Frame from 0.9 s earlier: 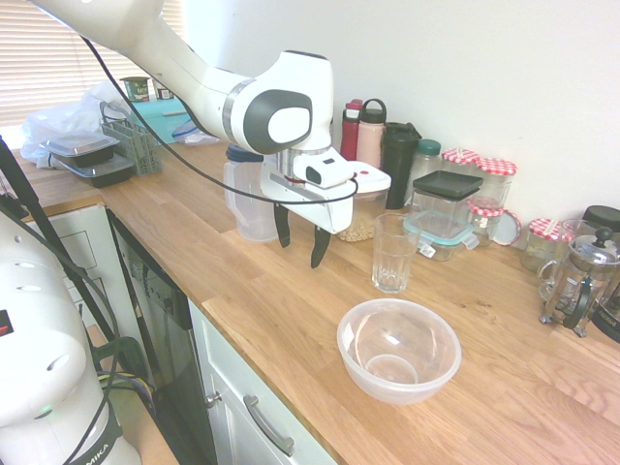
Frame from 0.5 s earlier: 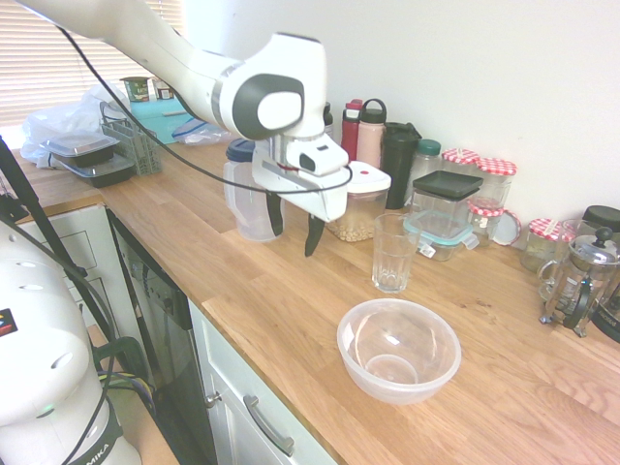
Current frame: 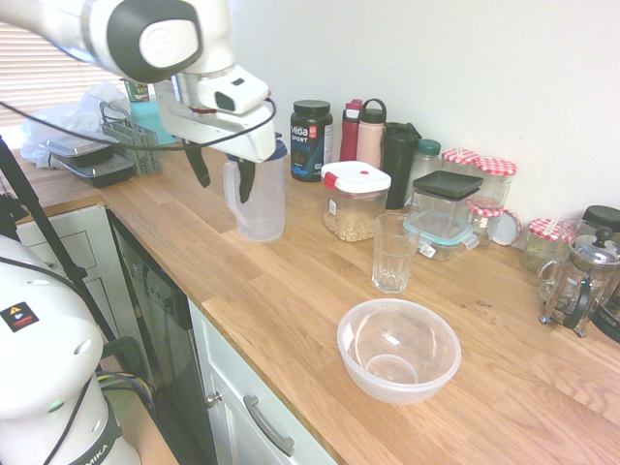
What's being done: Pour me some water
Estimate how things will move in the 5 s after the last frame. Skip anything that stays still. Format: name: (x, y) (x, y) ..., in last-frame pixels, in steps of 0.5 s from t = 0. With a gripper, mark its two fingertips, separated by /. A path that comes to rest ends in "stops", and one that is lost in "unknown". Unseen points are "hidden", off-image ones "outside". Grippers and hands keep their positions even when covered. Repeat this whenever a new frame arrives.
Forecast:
clear pitcher with blue lid: (257, 188) (257, 188) (257, 188) (257, 188) (256, 179) (254, 167) (292, 182) (344, 199) (399, 210) (454, 222) (474, 229)
gripper: (247, 197)/(210, 183) (229, 188)/(197, 177) (248, 181)/(218, 173) (243, 186)/(225, 182) (241, 185)/(237, 184) (243, 162)/(239, 161) (272, 168)/(267, 168) (376, 187)/(369, 187) (487, 201)/(481, 201) (505, 188)/(500, 189) (478, 206)/(473, 208)

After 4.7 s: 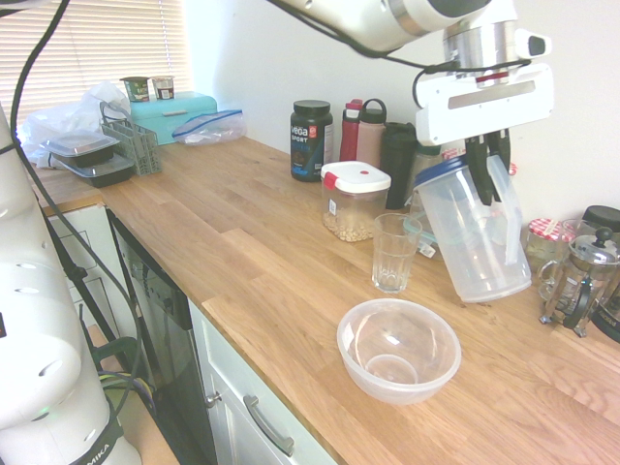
clear pitcher with blue lid: (473, 226) (474, 230) (476, 234) (478, 238) (485, 240) (472, 228) (449, 159) (377, 166) (304, 173) (244, 179) (237, 188)
gripper: (492, 195)/(488, 197) (479, 207)/(475, 209) (498, 199)/(493, 202) (485, 197)/(480, 200) (492, 198)/(487, 201) (481, 201)/(477, 204) (467, 114)/(460, 116) (282, 162)/(276, 161) (238, 174)/(234, 173) (224, 179)/(220, 178) (217, 187)/(214, 186)

